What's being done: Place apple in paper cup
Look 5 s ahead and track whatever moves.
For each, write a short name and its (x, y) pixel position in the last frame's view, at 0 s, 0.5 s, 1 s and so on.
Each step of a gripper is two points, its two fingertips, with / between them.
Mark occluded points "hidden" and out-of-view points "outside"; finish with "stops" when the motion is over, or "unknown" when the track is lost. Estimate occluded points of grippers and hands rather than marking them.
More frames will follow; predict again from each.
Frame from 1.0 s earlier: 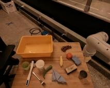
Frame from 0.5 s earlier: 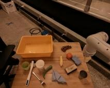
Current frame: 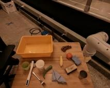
red apple: (69, 56) (69, 56) (69, 56) (69, 56) (69, 56) (69, 56) (69, 56) (69, 56) (69, 56) (70, 54) (68, 51)
robot's right gripper: (85, 63)/(83, 53) (85, 63)/(83, 53) (85, 61)/(83, 51) (77, 58)/(76, 49) (76, 58)/(75, 50) (74, 59)/(74, 50) (72, 60)/(71, 51) (70, 60)/(69, 52) (69, 60)/(68, 53) (69, 57)/(69, 56) (70, 52)/(70, 51)

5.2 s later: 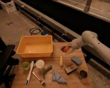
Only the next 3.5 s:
red apple: (67, 49) (63, 50) (60, 50) (52, 51) (43, 57) (40, 61) (40, 62) (40, 64)
robot's right gripper: (68, 51)/(68, 50) (60, 51)/(60, 50) (60, 51)/(60, 50) (54, 51)/(54, 51) (43, 56)/(43, 55) (41, 64)/(39, 61) (44, 67)/(37, 58) (44, 68)/(37, 57)

